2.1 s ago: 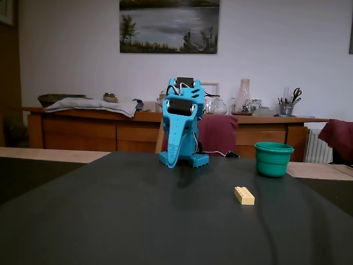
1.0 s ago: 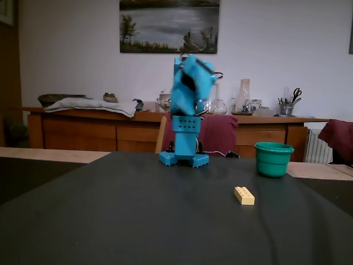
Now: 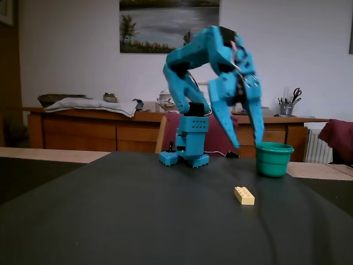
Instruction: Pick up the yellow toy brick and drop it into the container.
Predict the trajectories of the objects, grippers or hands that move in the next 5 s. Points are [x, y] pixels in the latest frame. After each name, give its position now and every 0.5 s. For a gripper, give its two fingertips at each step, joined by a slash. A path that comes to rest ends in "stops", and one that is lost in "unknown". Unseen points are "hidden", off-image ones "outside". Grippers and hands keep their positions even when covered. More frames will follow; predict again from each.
gripper: [240, 146]/[251, 144] [248, 178]/[259, 177] [242, 177]/[254, 176] [240, 180]/[251, 179] [246, 190]/[256, 189] [246, 195]/[257, 194] [246, 192]/[257, 191] [245, 189]/[255, 188] [262, 176]/[272, 175] [237, 184]/[247, 184] [232, 187]/[242, 186]

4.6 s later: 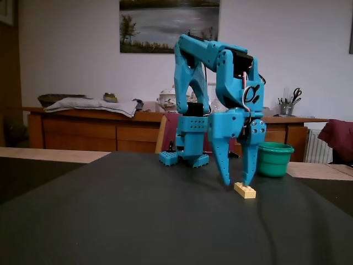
yellow toy brick: [245, 190] [246, 191] [247, 191] [247, 191] [247, 191] [247, 191] [247, 191] [255, 172] [269, 139] [274, 134] [279, 131]
gripper: [231, 186]/[241, 186] [233, 186]/[244, 186] [236, 183]/[246, 183] [247, 184]/[258, 184] [247, 190]/[257, 188] [243, 178]/[258, 177] [239, 194]/[255, 192] [236, 194]/[241, 194] [262, 144]/[267, 144] [267, 125]/[270, 124] [272, 135]/[275, 134]

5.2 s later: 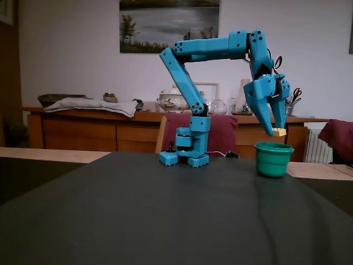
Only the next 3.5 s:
gripper: [272, 134]/[276, 133] [279, 129]/[280, 129] outside [188, 46]/[188, 46] [176, 115]/[176, 115] [179, 160]/[179, 160] stops

